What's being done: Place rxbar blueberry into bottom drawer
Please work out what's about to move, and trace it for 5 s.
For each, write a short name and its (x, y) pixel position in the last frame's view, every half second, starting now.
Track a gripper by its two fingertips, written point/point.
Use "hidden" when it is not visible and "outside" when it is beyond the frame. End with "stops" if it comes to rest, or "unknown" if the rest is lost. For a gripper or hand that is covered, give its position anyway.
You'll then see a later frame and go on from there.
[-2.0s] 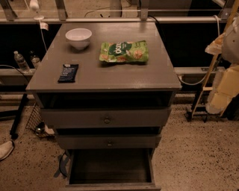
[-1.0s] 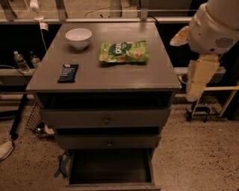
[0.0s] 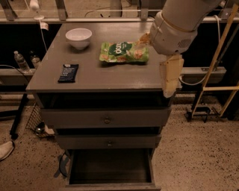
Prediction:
robot gripper with yellow fingers: (135, 47)/(167, 96) (122, 46)/(161, 85) (110, 46)/(155, 75) (92, 53)/(141, 69) (77, 62)/(125, 69) (69, 66)/(117, 69) (64, 67)/(111, 68) (59, 68)/(105, 68) (53, 69)/(99, 67) (49, 71)/(94, 68) (46, 73)/(91, 71)

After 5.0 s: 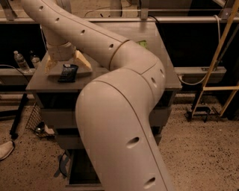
dark blue rxbar snack bar: (68, 73) (68, 73) (74, 73) (75, 72) (81, 69) (89, 72) (96, 75) (95, 84) (93, 90) (91, 107) (89, 124)
robot gripper with yellow fingers: (46, 73)/(91, 71) (52, 75)/(87, 73) (65, 74)/(81, 73) (66, 73)/(83, 72) (72, 69)/(89, 69) (79, 72)/(97, 73) (87, 74)/(105, 76) (85, 83)/(103, 85) (82, 89)/(101, 92) (82, 106)/(100, 109) (81, 123)/(98, 126)

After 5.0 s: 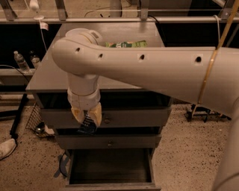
dark blue rxbar snack bar: (89, 124) (89, 133) (89, 138) (96, 142) (100, 146) (101, 152) (101, 156) (102, 157) (105, 159) (106, 162) (106, 167)
robot gripper with yellow fingers: (81, 123)/(98, 126) (82, 130)/(98, 134) (82, 136)/(97, 140) (89, 140)/(104, 144) (94, 143)/(108, 147) (96, 148)/(108, 153) (96, 152)/(108, 157) (97, 152)/(108, 158) (100, 154)/(111, 160) (101, 157)/(112, 163) (102, 162)/(112, 168)

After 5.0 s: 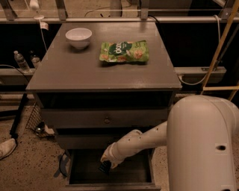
dark blue rxbar snack bar: (106, 167) (107, 168) (109, 168) (110, 168) (111, 168) (112, 168) (114, 169) (115, 169) (115, 170) (113, 170) (113, 170)
robot gripper with yellow fingers: (102, 162)/(112, 168) (103, 163)/(113, 170) (106, 163)/(115, 170) (107, 164)/(116, 171) (108, 163)/(116, 171) (109, 163)/(117, 171) (111, 164)/(119, 172) (112, 165)/(120, 173) (112, 165)/(120, 173) (109, 163)/(118, 172) (110, 160)/(122, 174)

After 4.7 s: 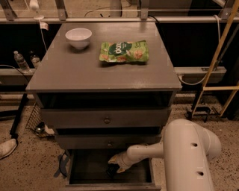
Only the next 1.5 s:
robot gripper with yellow fingers: (108, 162)/(118, 172) (111, 159)/(124, 174) (114, 156)/(131, 177) (115, 154)/(136, 178)

